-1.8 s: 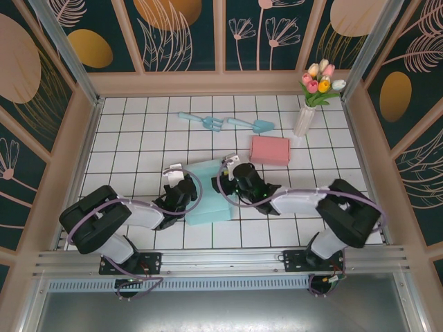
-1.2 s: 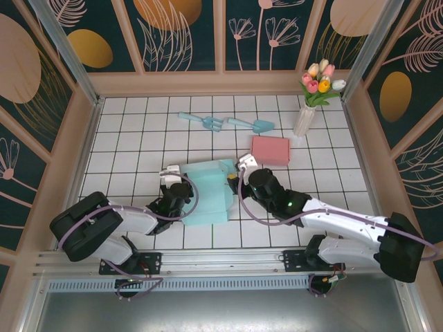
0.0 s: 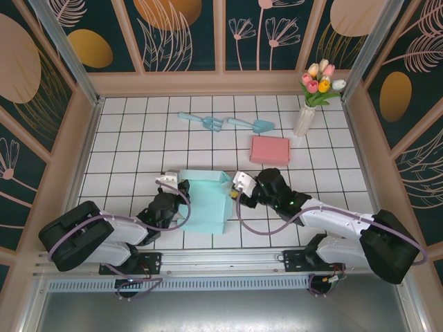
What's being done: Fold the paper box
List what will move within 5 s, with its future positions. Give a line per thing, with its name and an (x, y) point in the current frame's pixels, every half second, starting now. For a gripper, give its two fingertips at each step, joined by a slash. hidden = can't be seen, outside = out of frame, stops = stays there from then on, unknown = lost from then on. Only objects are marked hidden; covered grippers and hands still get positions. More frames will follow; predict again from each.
light blue paper box: (204, 201) (204, 199) (206, 195) (211, 191) (213, 190) (212, 189) (220, 186) (211, 195) (194, 204) (208, 191) (213, 186)
robot's left gripper: (184, 176)/(186, 176) (186, 176)/(187, 177) (182, 178)/(184, 178) (184, 177)/(185, 177) (185, 177)/(187, 177) (183, 176)/(185, 176) (196, 163)/(198, 163) (209, 161)/(211, 162) (193, 178)/(193, 180) (206, 171)/(207, 173) (209, 157)/(210, 166)
robot's right gripper: (232, 192)/(237, 181) (222, 193)/(226, 184) (218, 180)/(224, 173) (224, 166)/(226, 165) (226, 163)/(229, 162) (222, 169)/(232, 164) (243, 172)/(260, 165) (281, 174)/(298, 170) (278, 178)/(295, 174) stops

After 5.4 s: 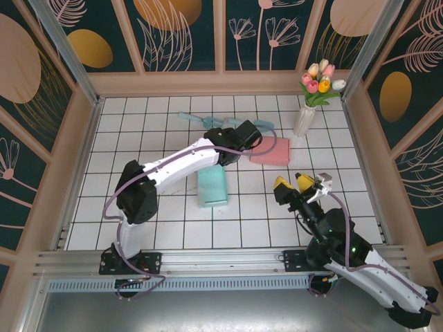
light blue paper box: (213, 186) (213, 186) (213, 186) (217, 182) (220, 168) (214, 170) (215, 177) (215, 181) (213, 181) (213, 181) (216, 175)
robot's left gripper: (219, 139)/(225, 149) (193, 150)/(210, 153) (195, 168)/(206, 168) (206, 157)/(206, 158) (203, 152)/(204, 153) (207, 156)/(207, 157) (209, 162)/(209, 163) (209, 163)/(209, 164) (208, 163)/(208, 163) (209, 165)/(209, 166) (207, 145)/(212, 162)
robot's right gripper: (278, 177)/(296, 174) (275, 180)/(292, 175) (274, 180)/(291, 176) (268, 179)/(286, 174) (254, 162)/(275, 151) (253, 151)/(259, 137) (241, 164)/(242, 153) (233, 167)/(232, 156) (230, 174)/(229, 163) (228, 168)/(228, 166) (234, 160)/(234, 160)

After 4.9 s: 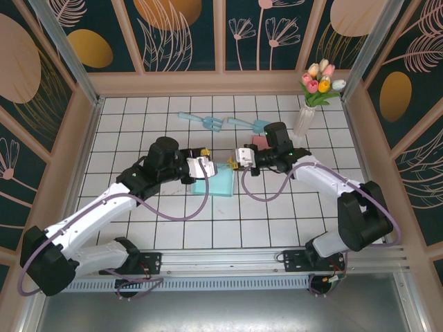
light blue paper box: (213, 180) (226, 165) (225, 166) (225, 166) (225, 167) (222, 170) (221, 171) (220, 173) (219, 175) stops
robot's left gripper: (209, 155)/(211, 167) (159, 96)/(189, 103) (173, 137)/(193, 126) (193, 151)/(210, 138) (202, 154)/(217, 142) (205, 159)/(217, 152) (202, 171)/(212, 165) (196, 174)/(206, 168) (191, 179)/(202, 173) (189, 181)/(200, 174) (176, 183)/(192, 174)
robot's right gripper: (229, 165)/(229, 164) (244, 153)/(244, 153) (243, 154)/(243, 154) (243, 154)/(243, 154) (243, 155)/(243, 155) (242, 162)/(242, 159) (245, 172)/(244, 162) (243, 160)/(247, 147) (236, 143)/(249, 141) (231, 169)/(244, 169) (230, 172)/(243, 171)

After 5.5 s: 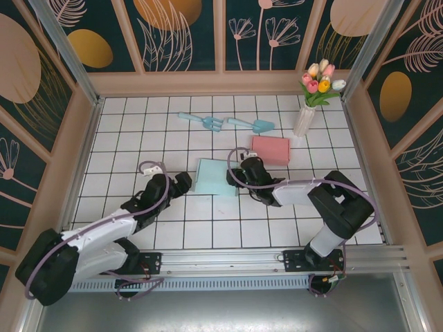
robot's left gripper: (169, 184)/(186, 176) (182, 172)/(203, 162) (187, 177)/(208, 166) (192, 183)/(213, 172) (193, 184)/(213, 172) (190, 185)/(210, 173) (193, 187)/(213, 174) (195, 190)/(215, 178) stops
robot's right gripper: (231, 172)/(243, 172) (232, 174)/(244, 173) (231, 175)/(244, 173) (231, 175)/(244, 174) (231, 175)/(243, 173) (230, 176)/(243, 174) (230, 176)/(243, 174) (230, 176)/(243, 174) (231, 176)/(243, 174) (230, 179)/(243, 177) (232, 194)/(244, 193)

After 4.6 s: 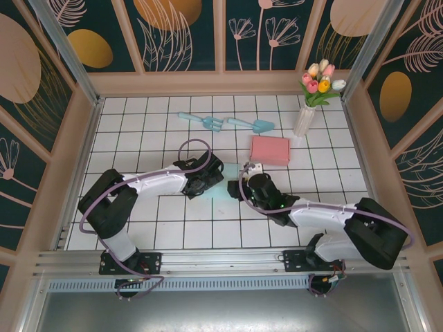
robot's right gripper: (231, 181)/(243, 179) (230, 196)/(242, 194) (228, 196)/(237, 195) (230, 194)/(240, 192) (231, 193)/(238, 192) (231, 192)/(239, 191) (232, 189)/(240, 188) (236, 188)/(243, 187) (237, 193)/(244, 192) (233, 189)/(240, 188) (237, 185)/(245, 185)

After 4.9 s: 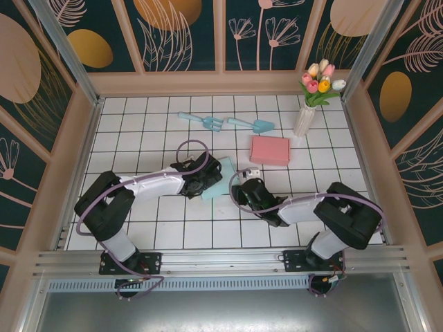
light blue paper box: (216, 178) (216, 178) (216, 178) (218, 180) (224, 186) (229, 187) stops
robot's left gripper: (195, 189)/(214, 176) (193, 162)/(216, 154) (203, 152)/(224, 151) (206, 159)/(226, 158) (213, 174)/(232, 171) (212, 161)/(232, 157) (216, 163)/(236, 160) (219, 165)/(239, 162) (224, 167)/(244, 165) (226, 168)/(246, 166) (219, 162)/(239, 159)
robot's right gripper: (235, 186)/(243, 186) (247, 184)/(247, 184) (247, 190)/(247, 190) (247, 191)/(247, 191) (246, 192)/(246, 192) (258, 182)/(258, 182) (253, 184)/(253, 184) (253, 182)/(253, 182) (250, 178)/(250, 178) (250, 177)/(250, 177) (256, 179)/(256, 179)

